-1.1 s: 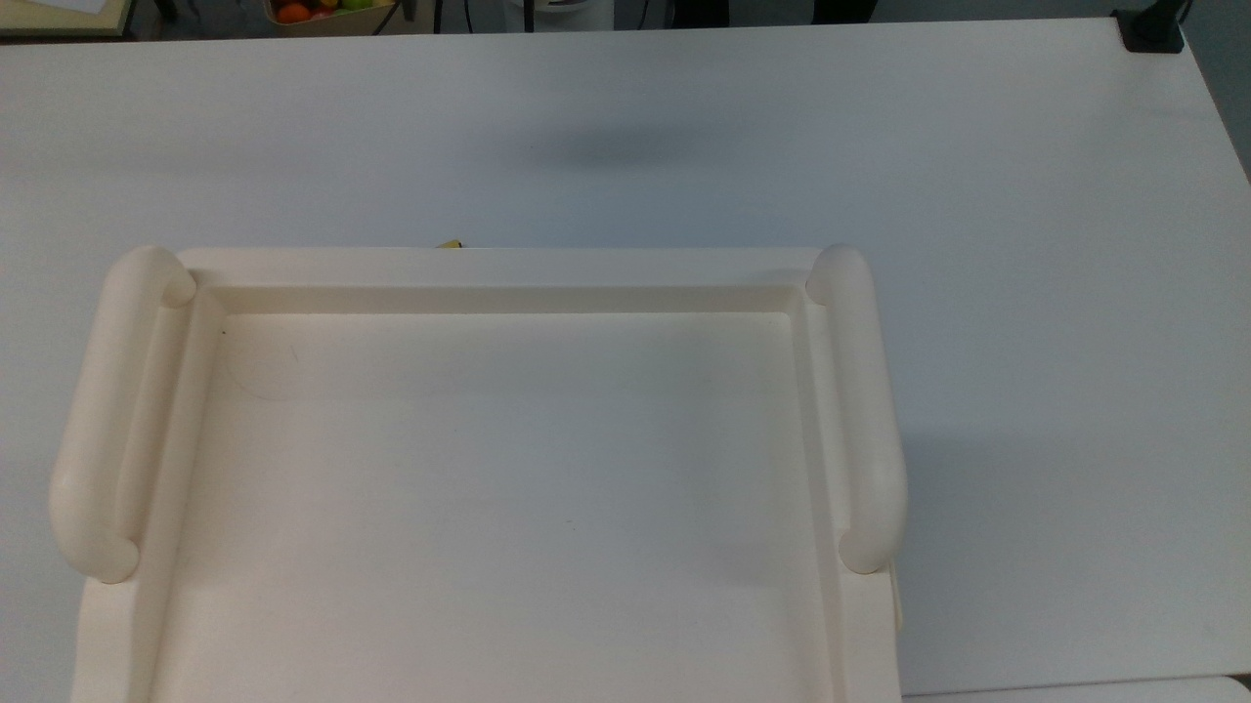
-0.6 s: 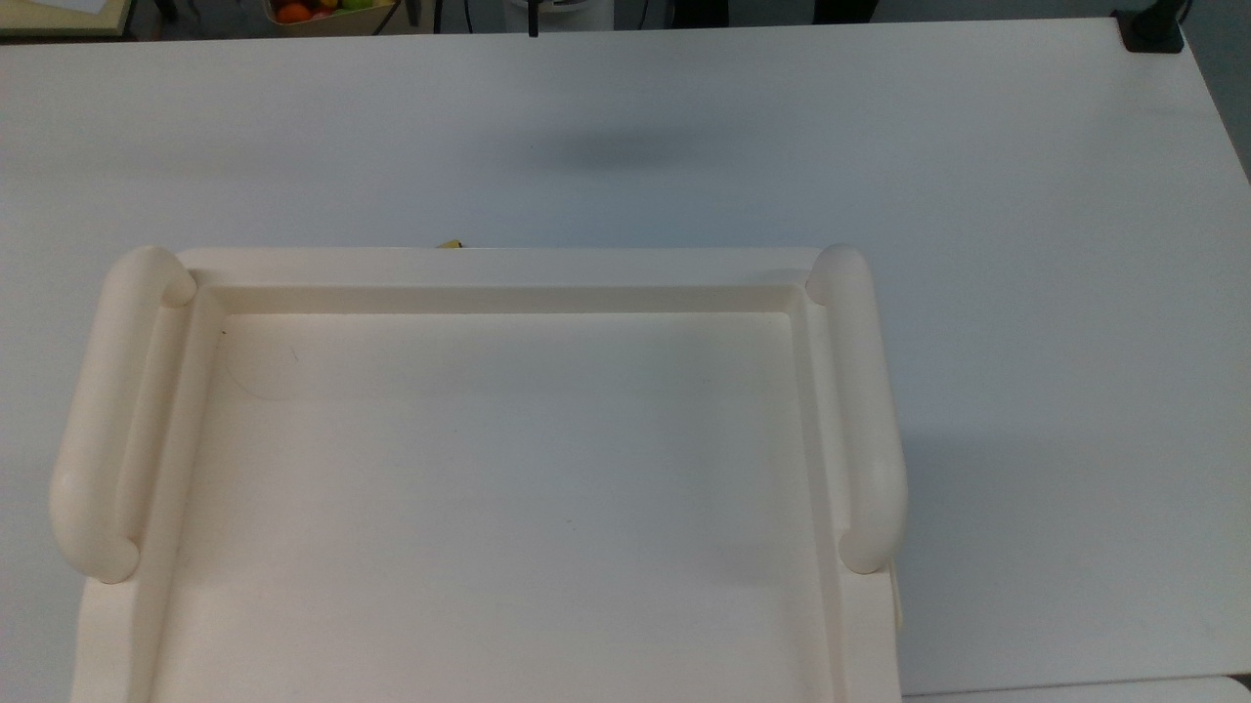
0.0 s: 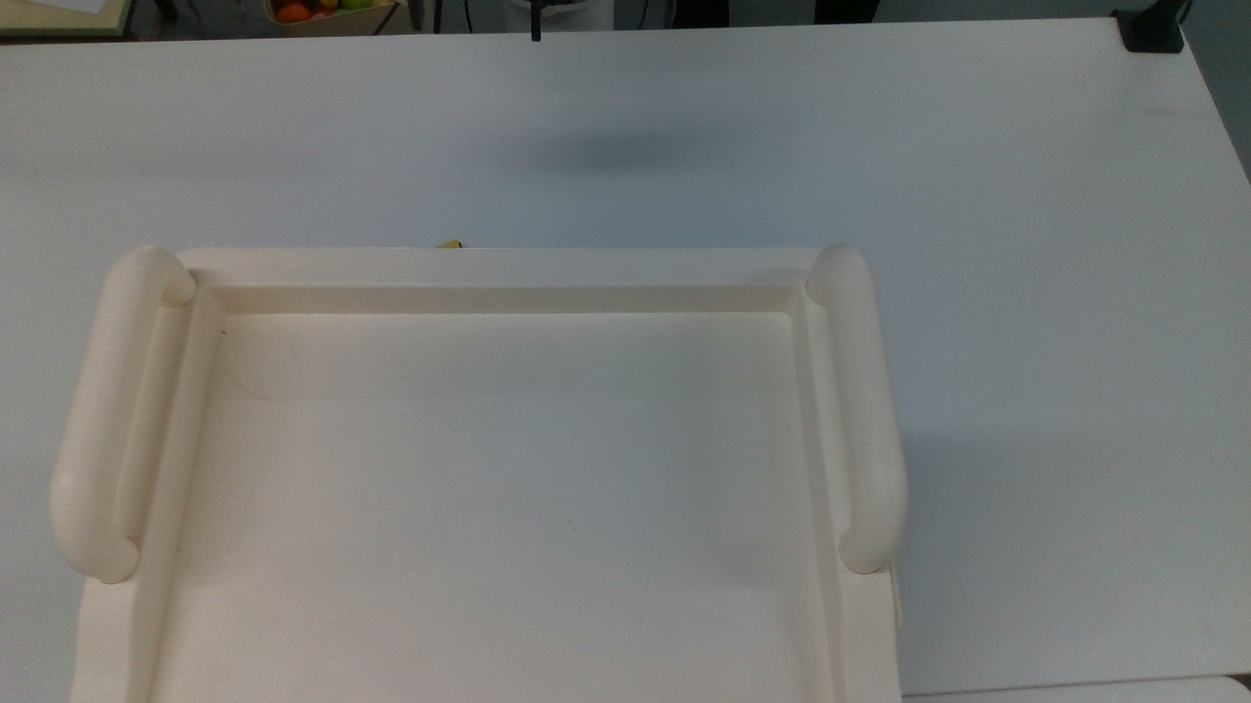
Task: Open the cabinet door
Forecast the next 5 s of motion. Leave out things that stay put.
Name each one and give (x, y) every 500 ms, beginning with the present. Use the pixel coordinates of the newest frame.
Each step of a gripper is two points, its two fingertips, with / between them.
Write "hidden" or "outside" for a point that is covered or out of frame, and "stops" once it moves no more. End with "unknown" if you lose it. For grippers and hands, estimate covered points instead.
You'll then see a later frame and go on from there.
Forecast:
gripper: (432, 25)/(538, 35) (432, 26)/(539, 35) (453, 73)/(575, 78) (547, 184)/(678, 180) (608, 275)/(743, 267) (633, 316)/(750, 308) (668, 323)/(751, 317) (685, 336)/(739, 331) (700, 336)/(721, 335) (700, 334)/(720, 333) (693, 297)/(713, 296)

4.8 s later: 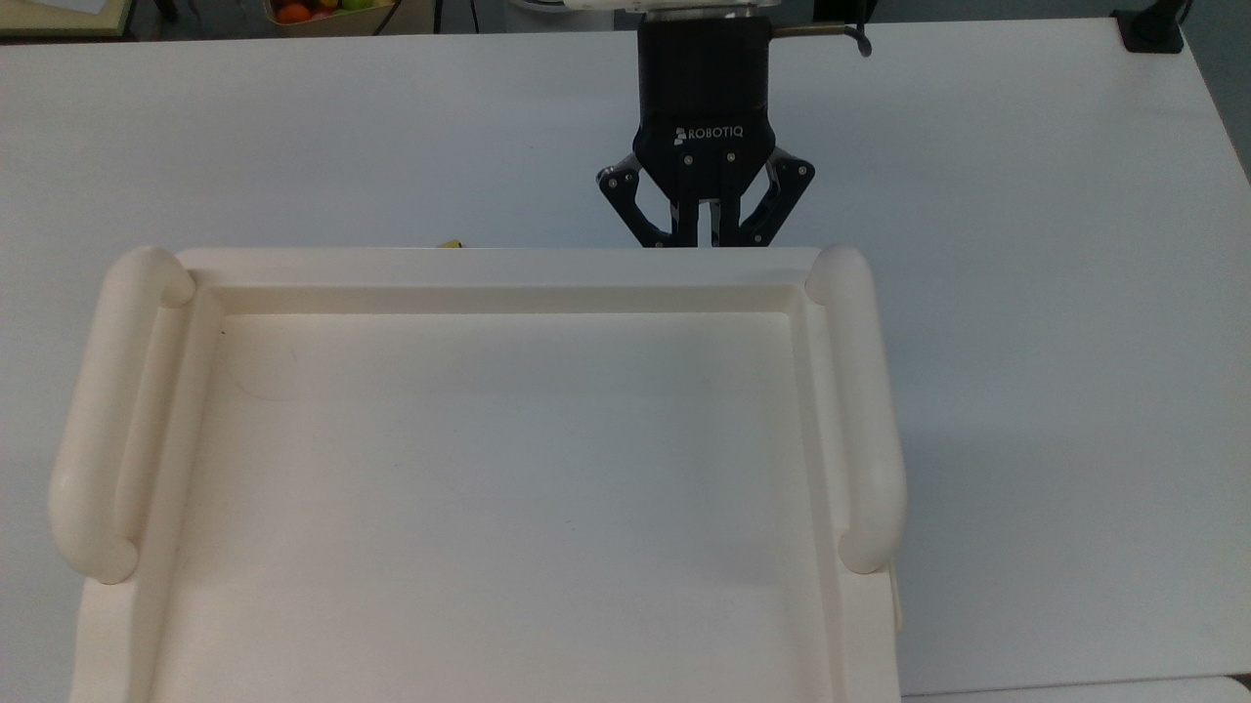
white cabinet door: hidden hidden (521, 301) (513, 284) (508, 275) (505, 272) (502, 268) (458, 235) (389, 201) (330, 192) (296, 195)
gripper: (697, 319)/(717, 318) (692, 290)/(712, 289) (608, 236)/(700, 236) (572, 127)/(692, 131) (579, 48)/(721, 47) (645, 144)/(799, 133) (649, 206)/(792, 195) (642, 212)/(773, 203) (587, 161)/(708, 159) (457, 129)/(569, 141) (451, 72)/(558, 84)

